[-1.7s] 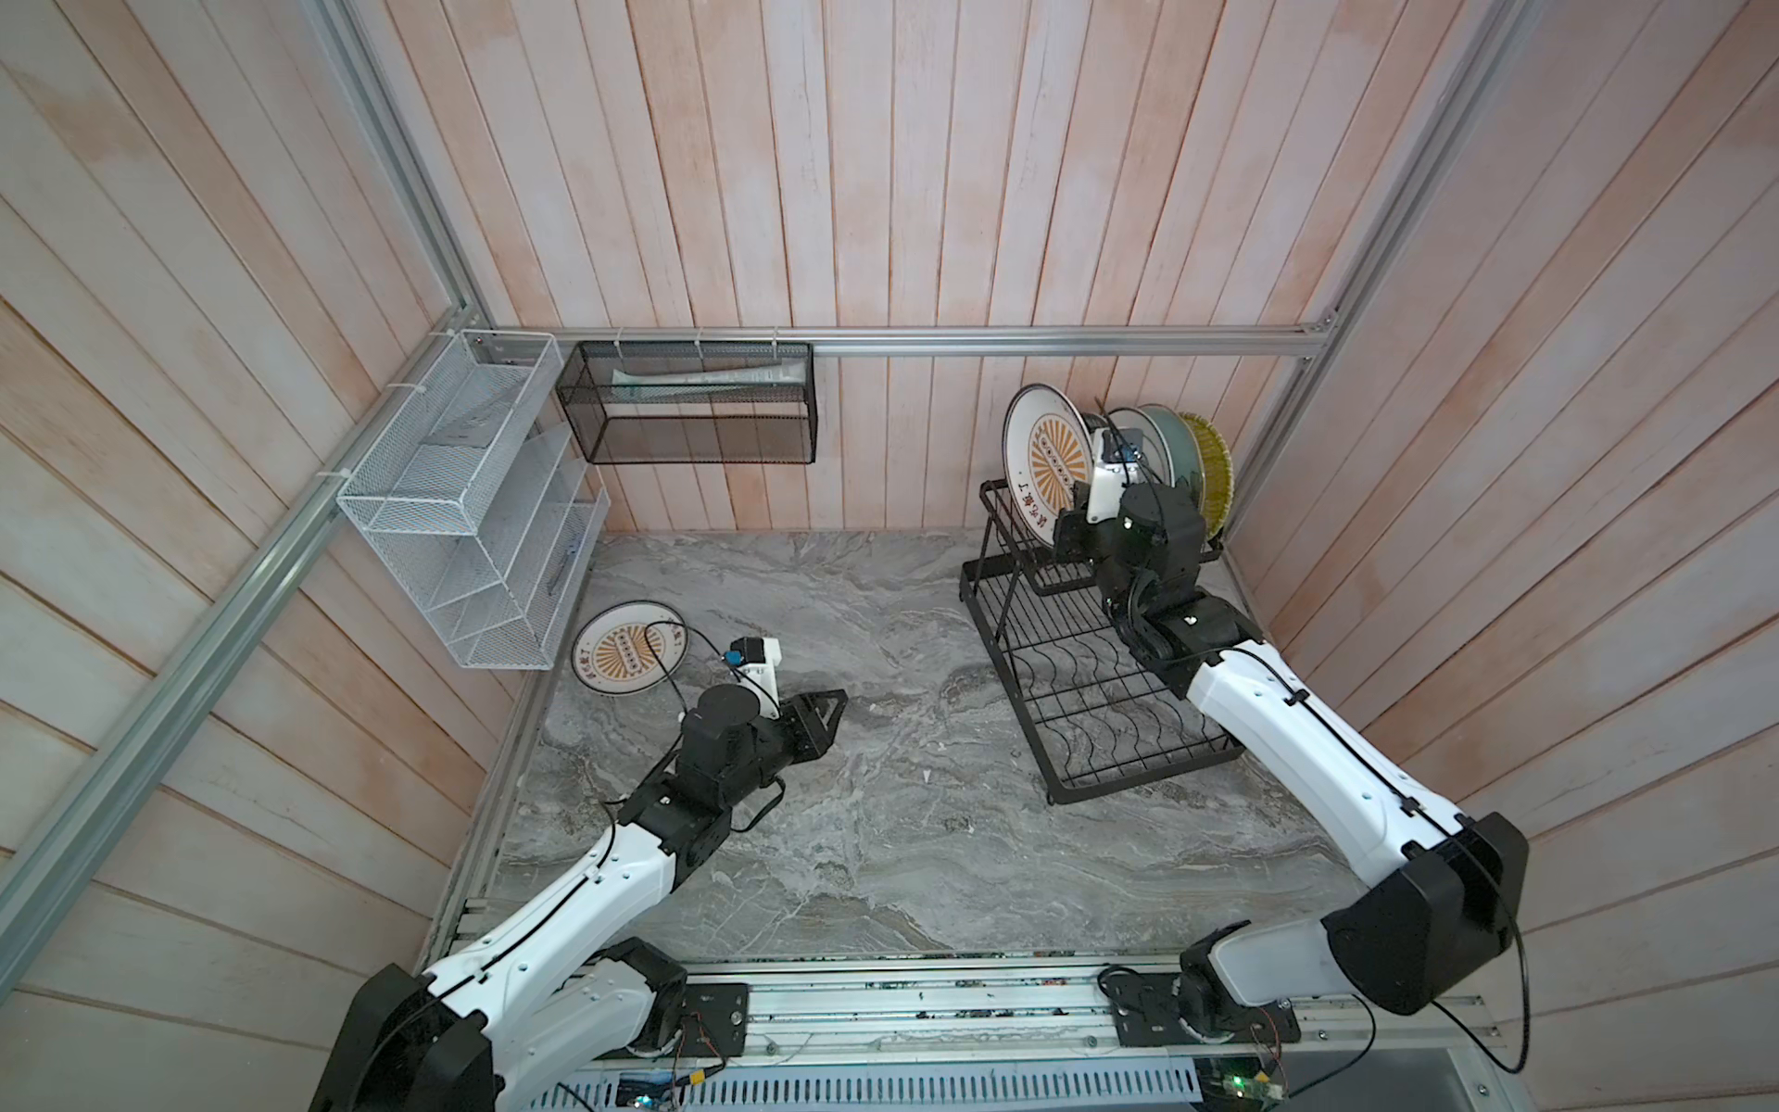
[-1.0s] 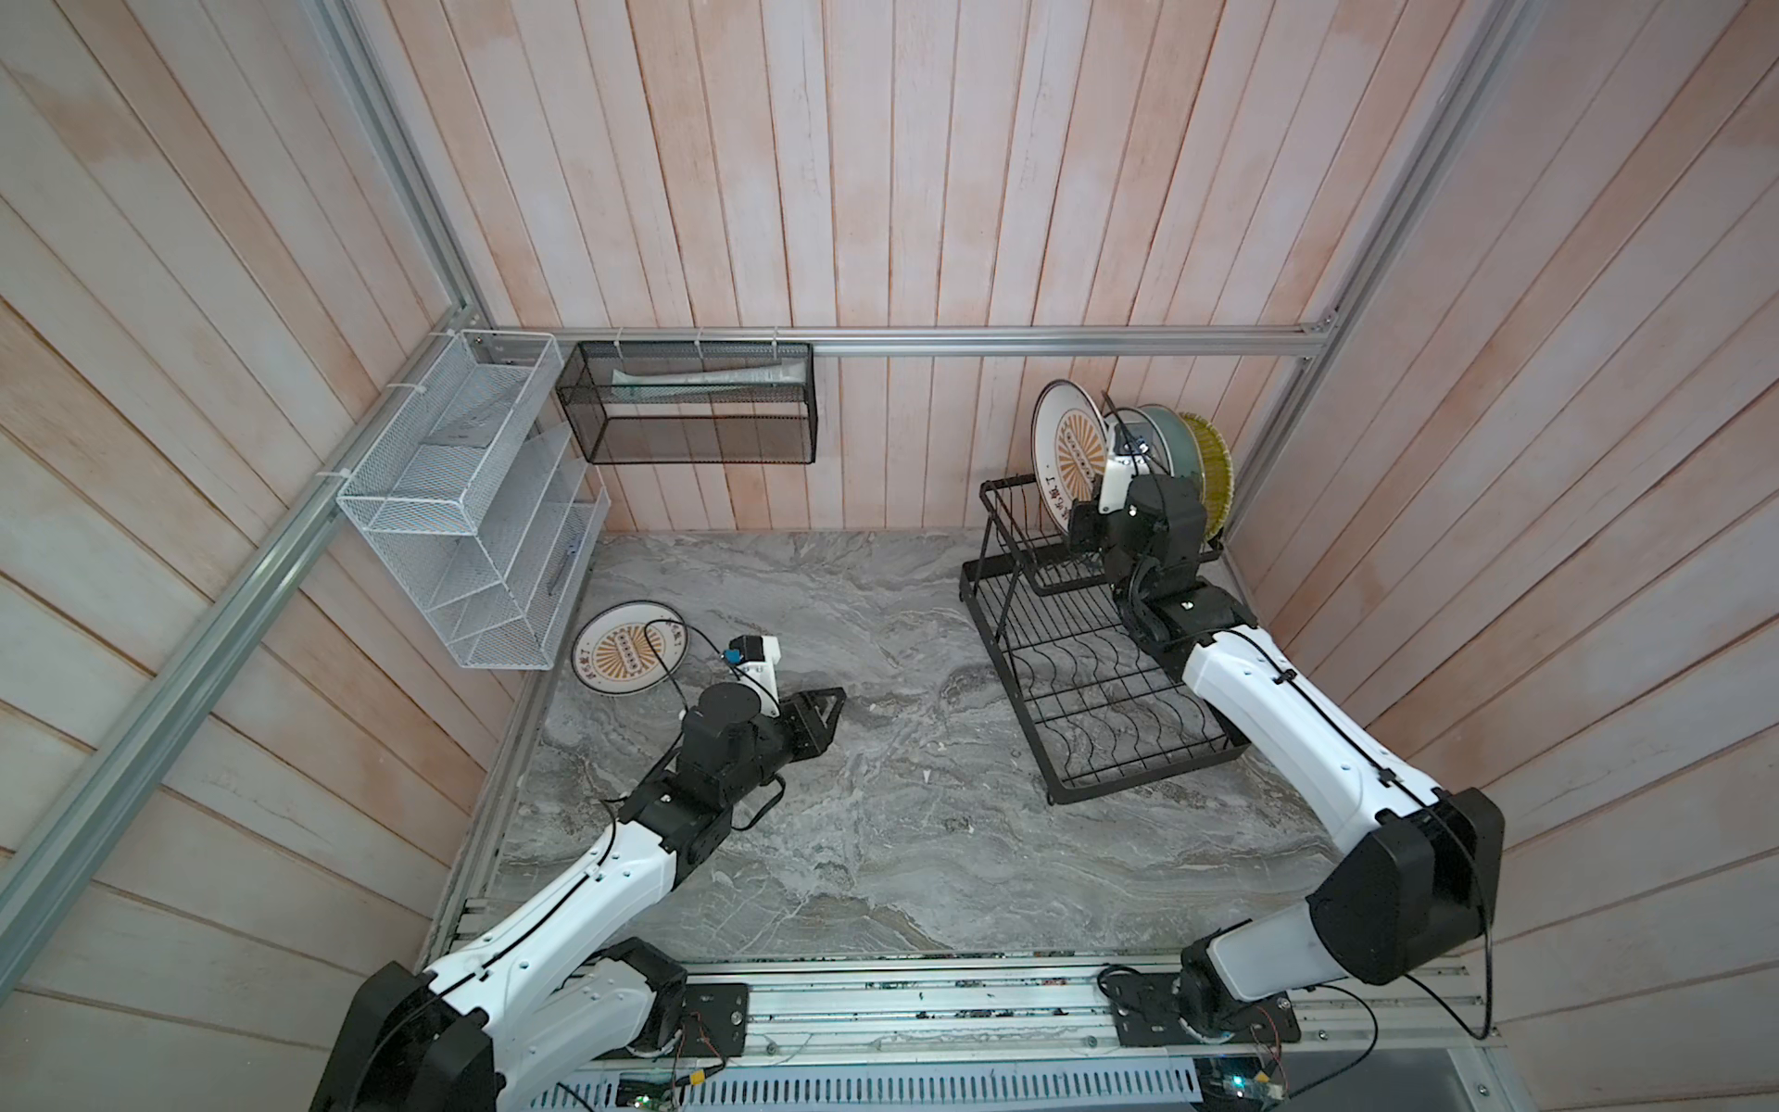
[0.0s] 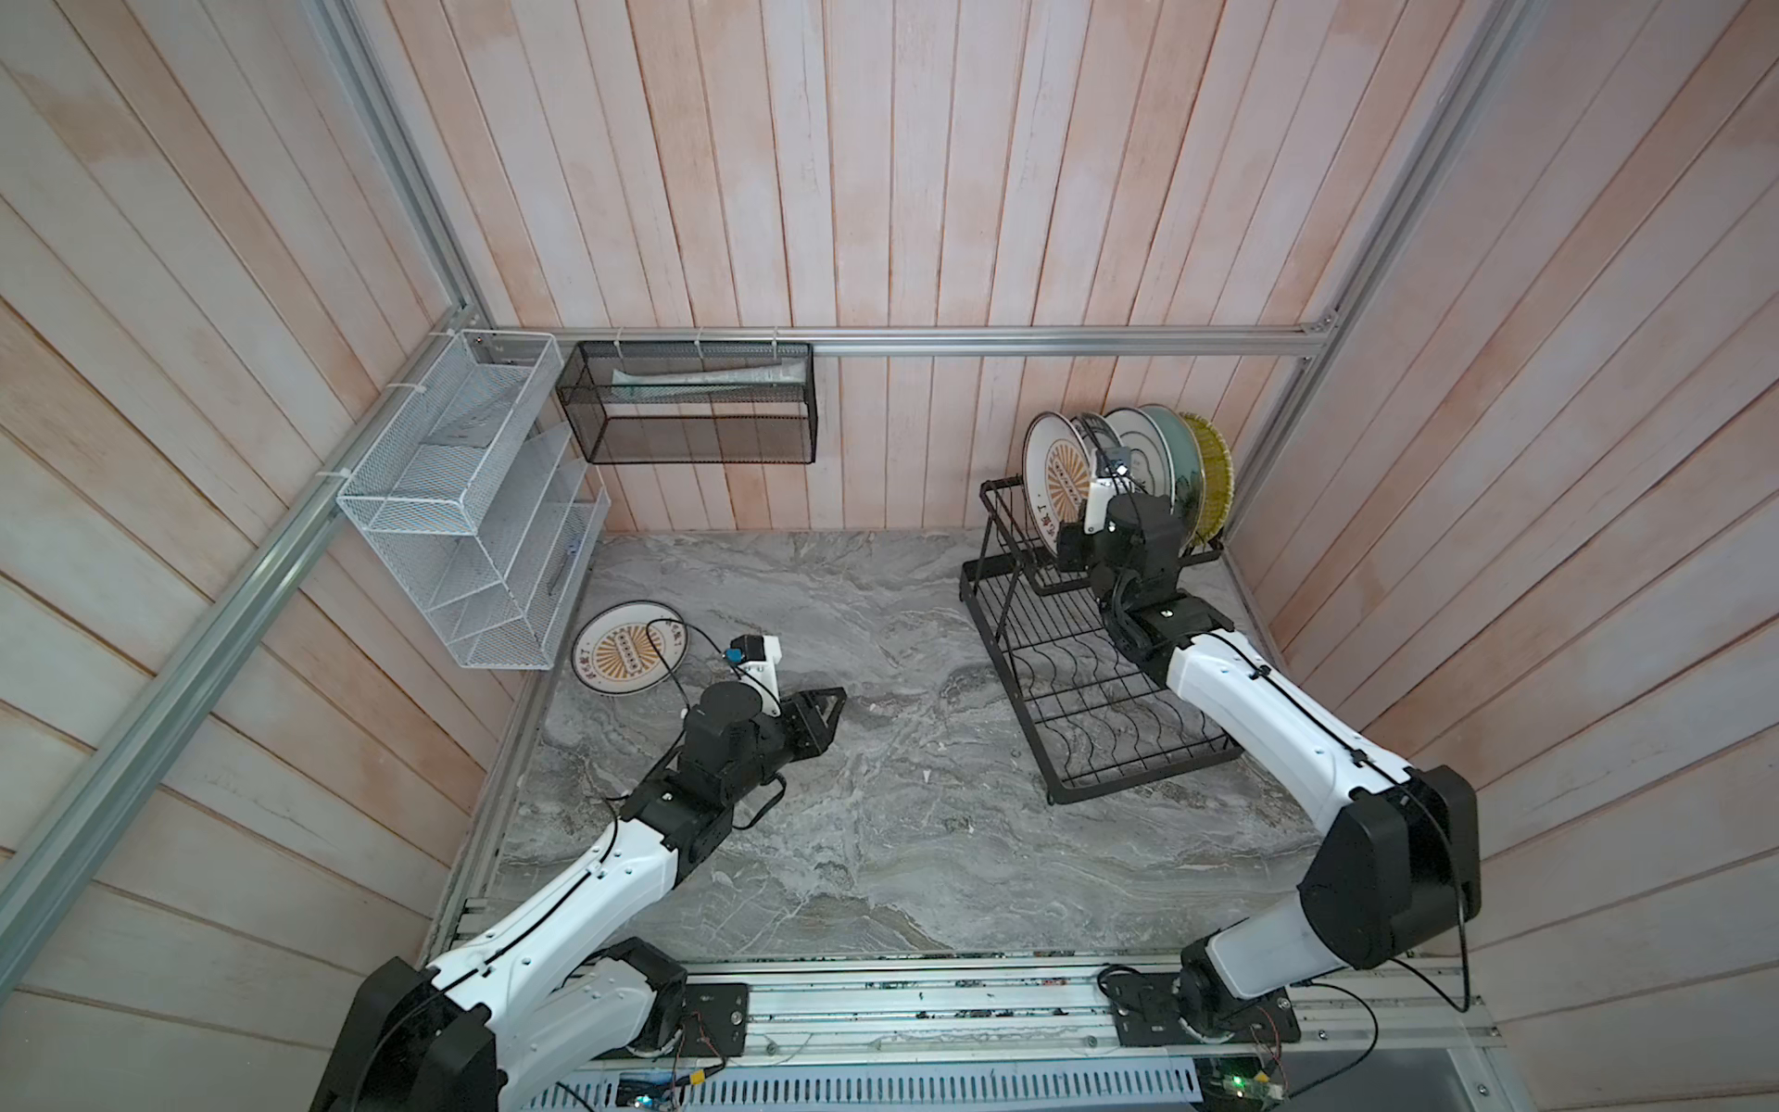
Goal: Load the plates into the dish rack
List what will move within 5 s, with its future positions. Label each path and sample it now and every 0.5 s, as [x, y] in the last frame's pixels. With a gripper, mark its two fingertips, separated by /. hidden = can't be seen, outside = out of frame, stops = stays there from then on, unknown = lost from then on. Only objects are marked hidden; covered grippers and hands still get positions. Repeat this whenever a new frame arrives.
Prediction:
robot's left gripper: [827, 698]/[844, 693] [827, 698]/[844, 693] [826, 698]/[843, 693] [826, 698]/[843, 693] [828, 699]/[845, 694] [825, 697]/[842, 691] [802, 677]/[824, 671] [772, 668]/[795, 660] [739, 674]/[765, 665] [715, 672]/[742, 667] [670, 652]/[695, 651]
robot's right gripper: [1085, 502]/[1092, 502] [1082, 509]/[1090, 508] [1076, 512]/[1096, 512] [1076, 510]/[1109, 509] [1083, 501]/[1120, 500] [1113, 498]/[1153, 497] [1103, 604]/[1139, 601] [1063, 673]/[1092, 672] [1049, 687]/[1076, 684] stops

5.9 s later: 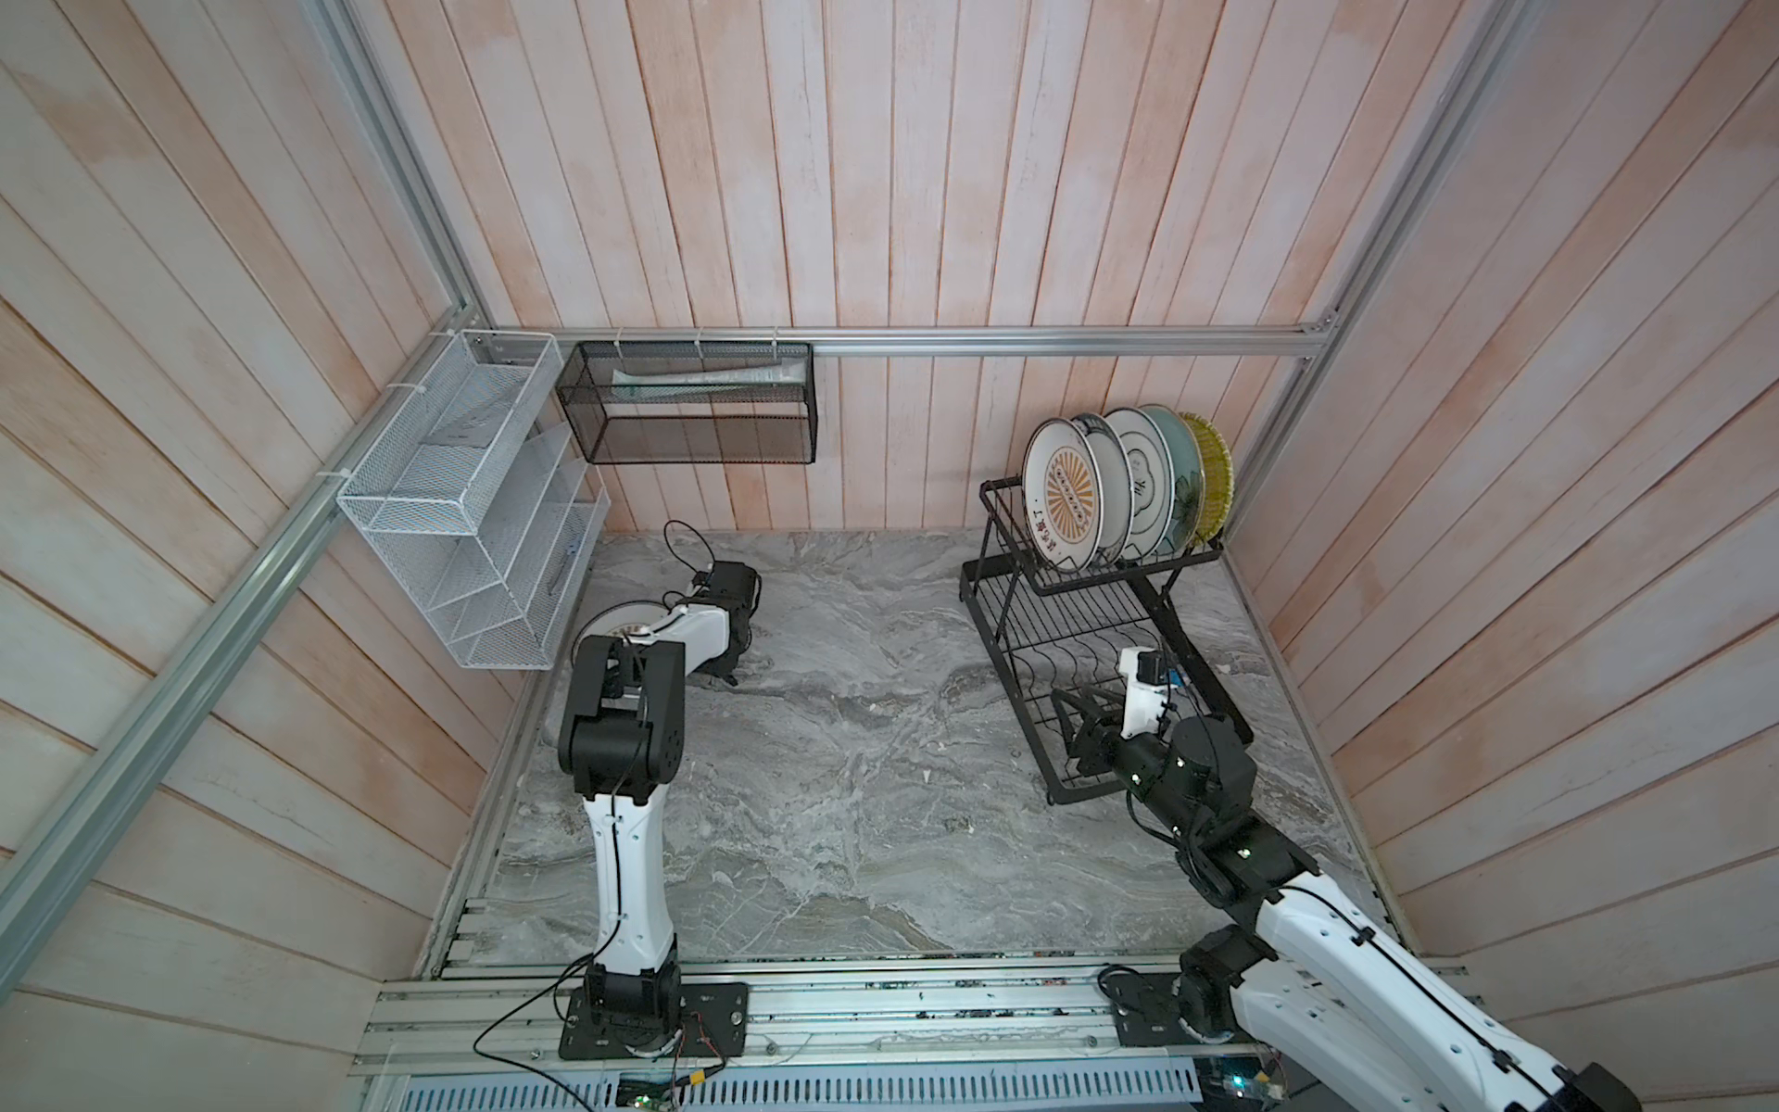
white plate with orange sunburst pattern: [628, 645] [614, 653] [614, 664] [700, 683] [786, 701] [832, 723] [837, 737] stops
robot's left gripper: [669, 655]/[685, 657] [668, 656]/[675, 657] [674, 655]/[677, 655] [744, 656]/[746, 656] [857, 703]/[858, 703] [916, 757]/[916, 758] [925, 766]/[926, 767] [905, 709]/[909, 710] [766, 717]/[780, 714] [760, 744]/[773, 740] [764, 746]/[776, 741]
robot's right gripper: [1055, 691]/[1083, 688] [1060, 691]/[1088, 688] [1062, 691]/[1090, 687] [1067, 688]/[1096, 685] [1075, 688]/[1105, 685] [1090, 673]/[1121, 672] [1093, 672]/[1125, 671] [1083, 674]/[1114, 673] [983, 703]/[1010, 697] [915, 727]/[939, 727] [890, 734]/[907, 736]

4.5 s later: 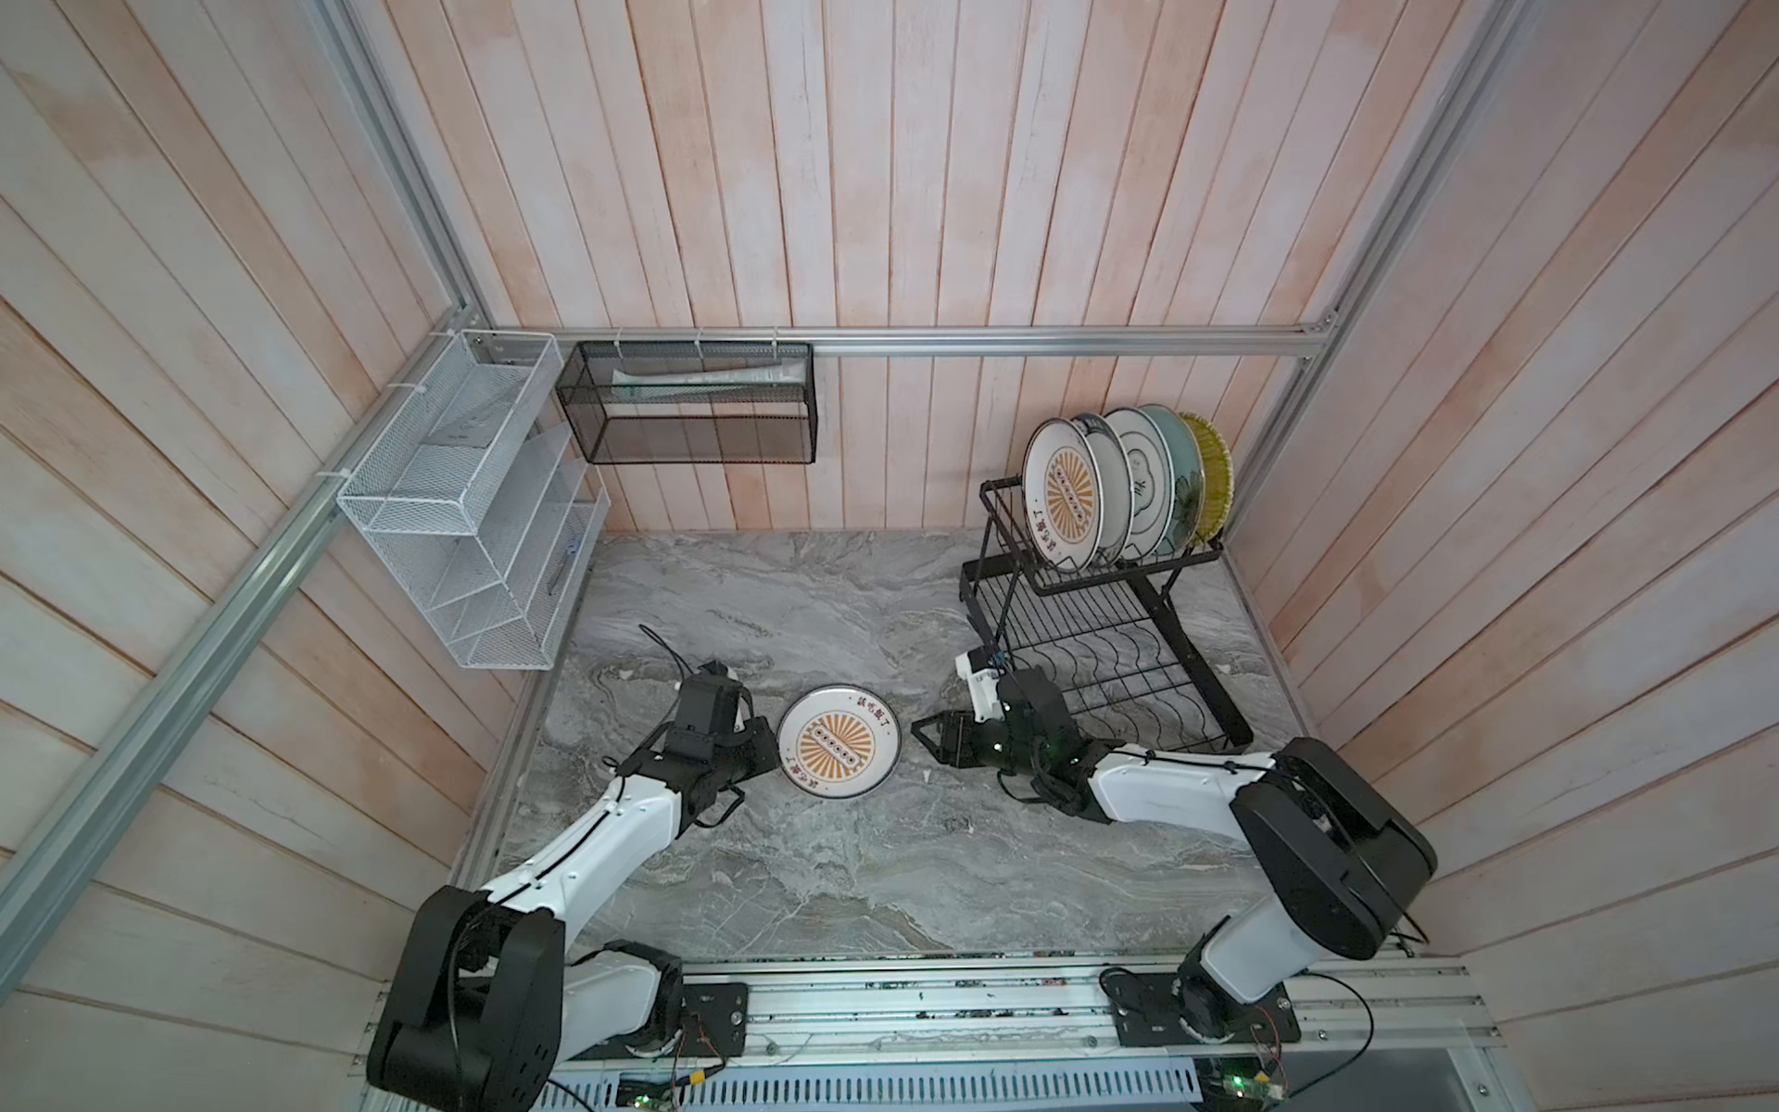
white plate with orange sunburst pattern: [837, 739] [837, 739] [837, 739] [837, 741] [837, 747] [841, 738] [842, 725] [845, 720] [849, 716] stops
robot's left gripper: [761, 744]/[774, 739] [763, 746]/[776, 741] [762, 748]/[775, 743] [762, 747]/[775, 742] [759, 738]/[771, 733] [758, 730]/[773, 724] [776, 731]/[791, 726] [784, 727]/[793, 724] [793, 716]/[795, 716] stops
robot's right gripper: [912, 728]/[936, 727] [890, 735]/[906, 737] [885, 738]/[898, 742] [879, 738]/[886, 741] [890, 744]/[892, 745] [898, 739]/[900, 740] [899, 720]/[900, 721] [899, 718]/[900, 719] stops

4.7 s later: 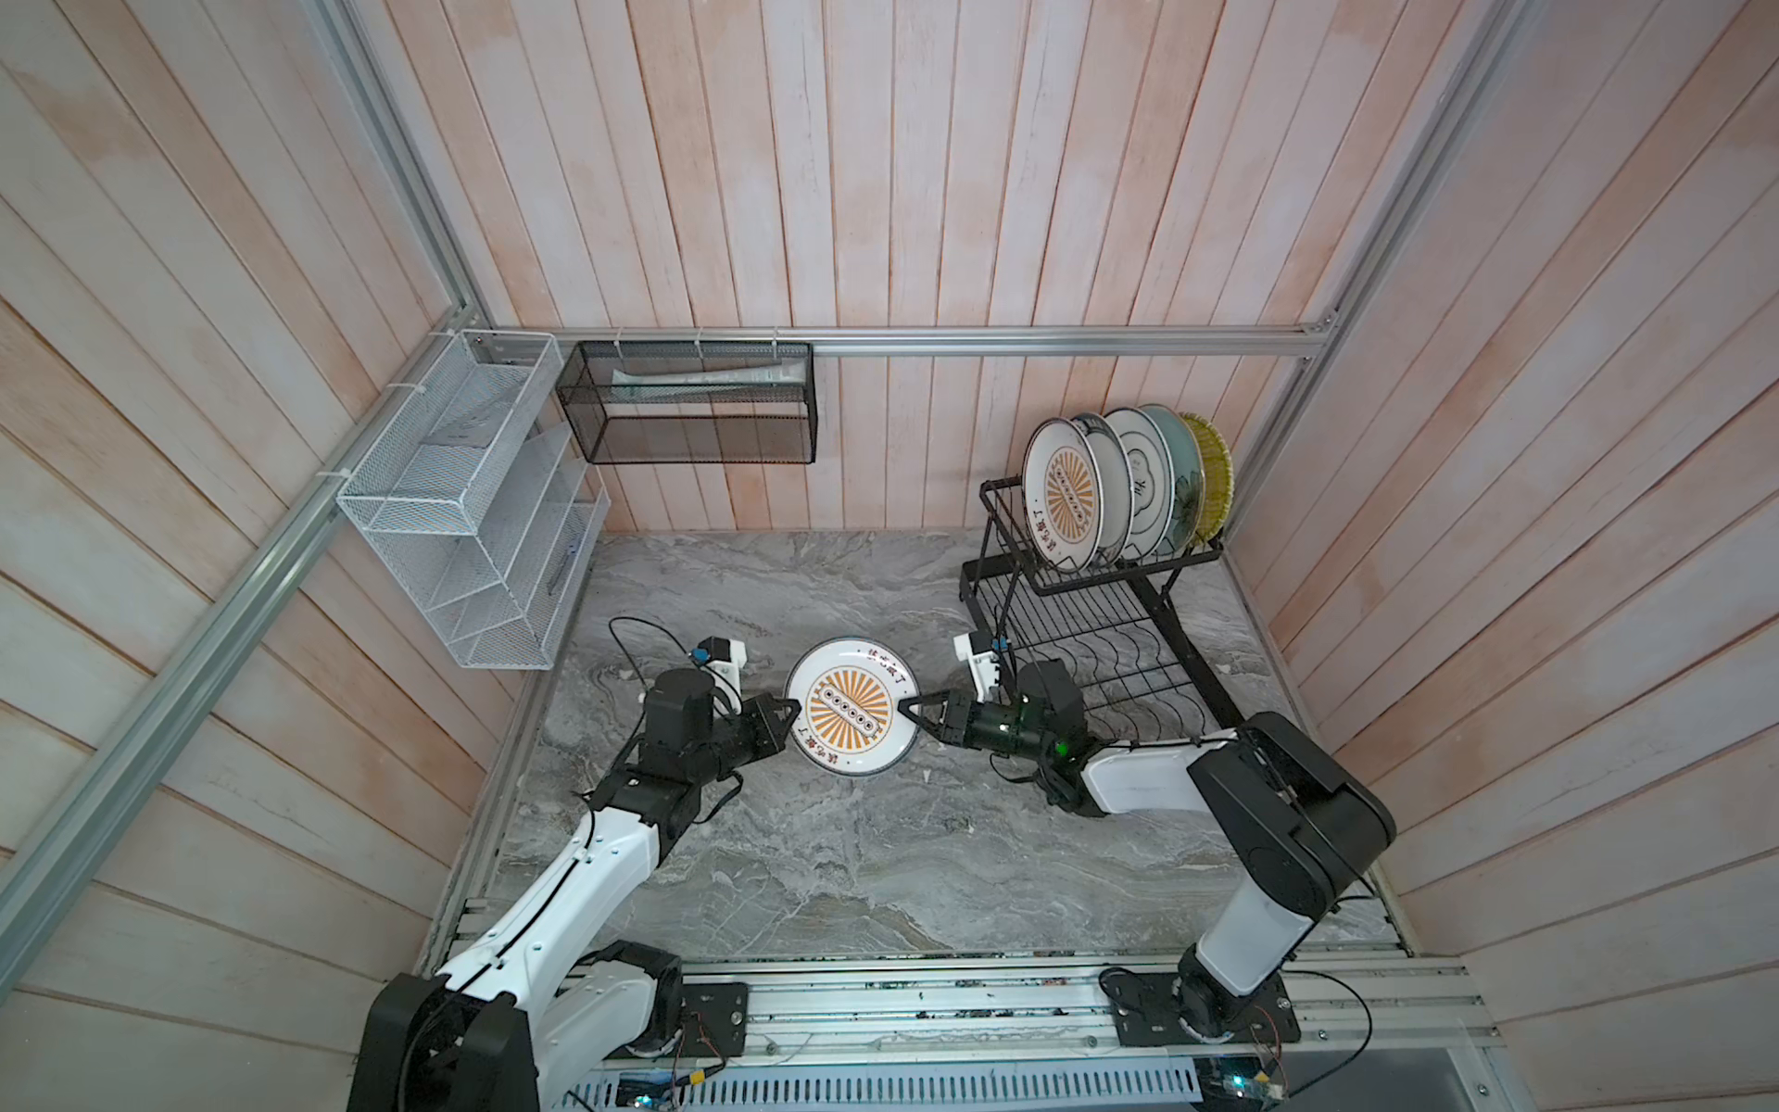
white plate with orange sunburst pattern: [853, 706] [853, 703] [853, 703] [847, 711] [845, 714] [867, 667] [895, 593] [954, 529] [1021, 467] [1046, 449] [1043, 460]
robot's left gripper: [797, 706]/[798, 706] [798, 705]/[799, 704] [798, 706]/[799, 706] [793, 713]/[798, 711] [781, 720]/[798, 715] [769, 707]/[787, 702] [758, 698]/[777, 693] [764, 707]/[783, 702] stops
robot's right gripper: [898, 706]/[905, 708] [898, 705]/[902, 706] [898, 707]/[900, 708] [896, 710]/[897, 711] [893, 715]/[894, 716] [906, 700]/[908, 700] [939, 618]/[941, 618] [1034, 505]/[1038, 504] [1092, 458]/[1097, 458] [1073, 475]/[1077, 475] [1074, 477]/[1078, 476]

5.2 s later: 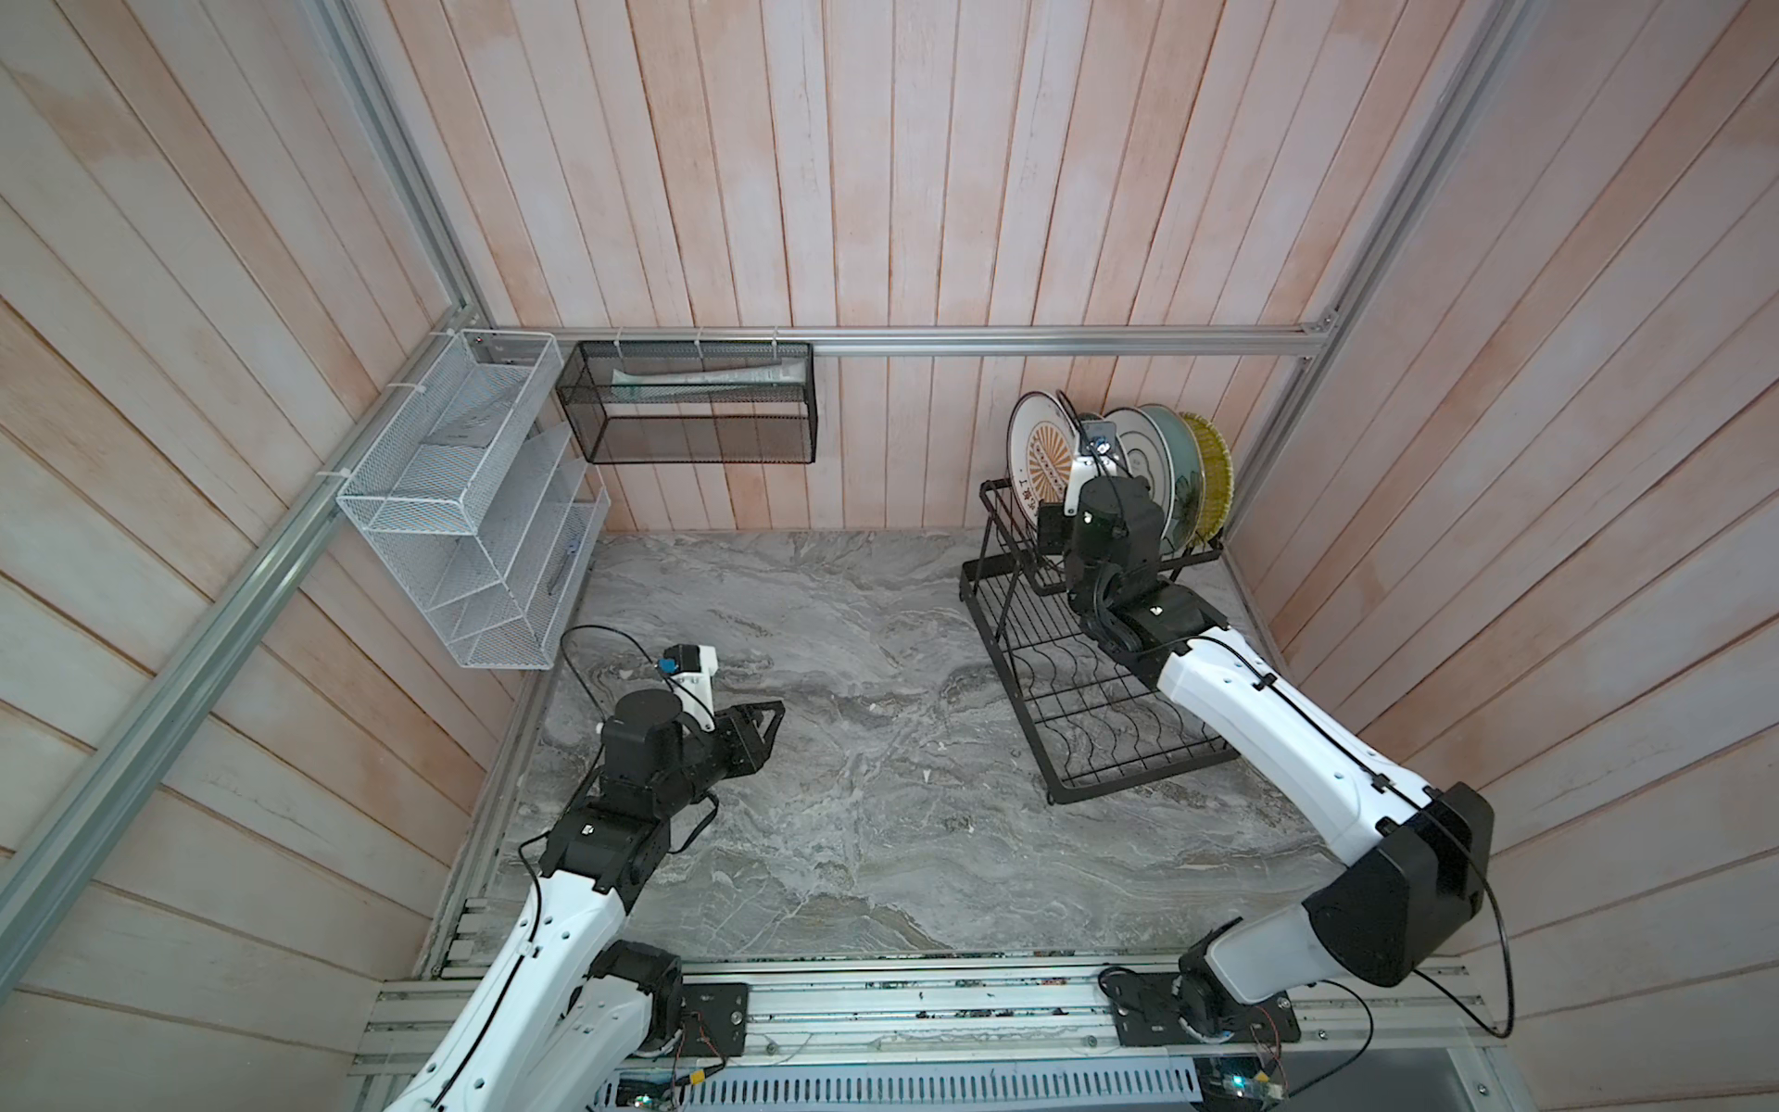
white plate with orange sunburst pattern: [1042, 464] [1036, 478] [1031, 491] [1031, 499] stops
robot's right gripper: [1076, 478]/[1081, 478] [1066, 490]/[1071, 490] [1061, 501]/[1065, 501] [1059, 510]/[1063, 510] [1059, 516]/[1063, 516] [1055, 518]/[1059, 518] [1049, 516]/[1058, 516] [1039, 515]/[1073, 512] [1053, 495]/[1102, 494] [1056, 503]/[1115, 499] [1031, 524]/[1103, 507]

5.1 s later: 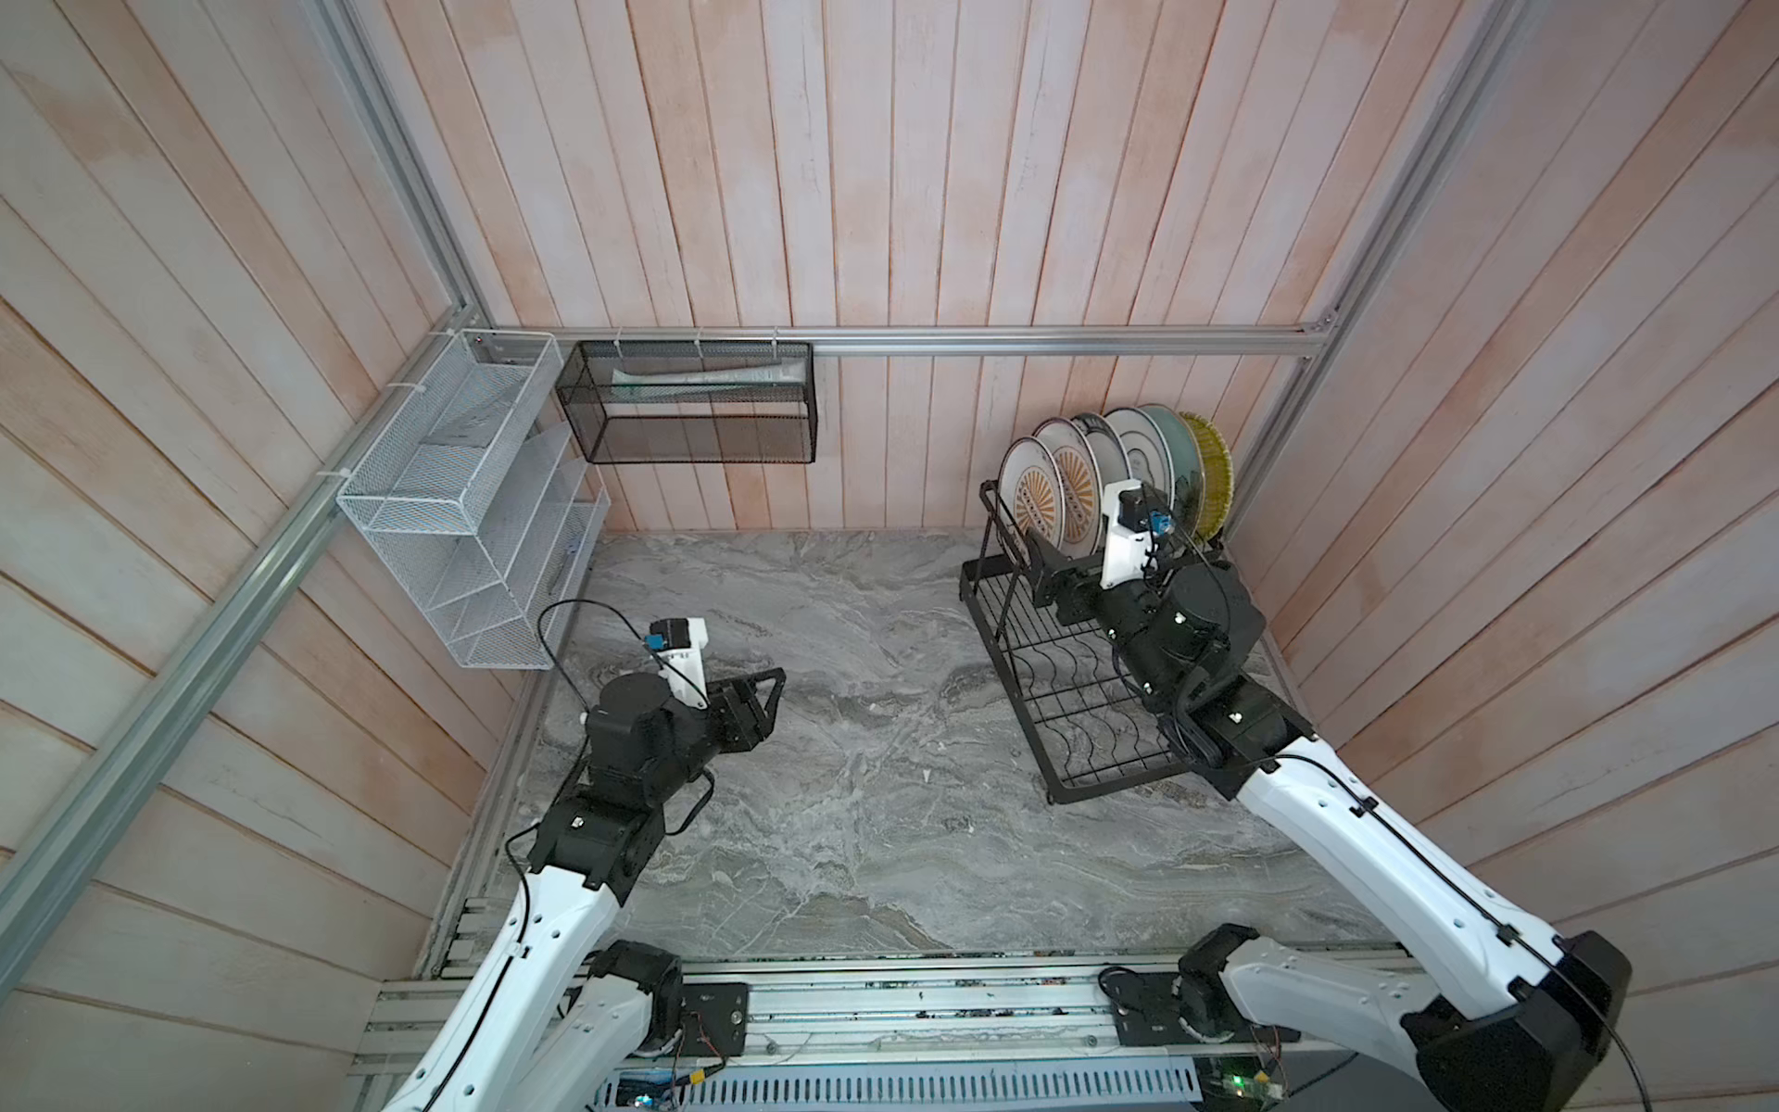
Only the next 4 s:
robot's left gripper: [745, 680]/[782, 675] [717, 628]/[782, 619] [718, 625]/[784, 614] [666, 656]/[740, 645] [649, 717]/[722, 712] [659, 680]/[727, 683] [655, 667]/[721, 665] stops
robot's right gripper: [1030, 531]/[1101, 514] [1109, 527]/[1196, 525] [1194, 544]/[1287, 566] [1142, 631]/[1220, 643] [1151, 638]/[1224, 652] [1151, 631]/[1225, 643] [1145, 659]/[1216, 667] [1154, 667]/[1223, 676] [1128, 674]/[1194, 676]

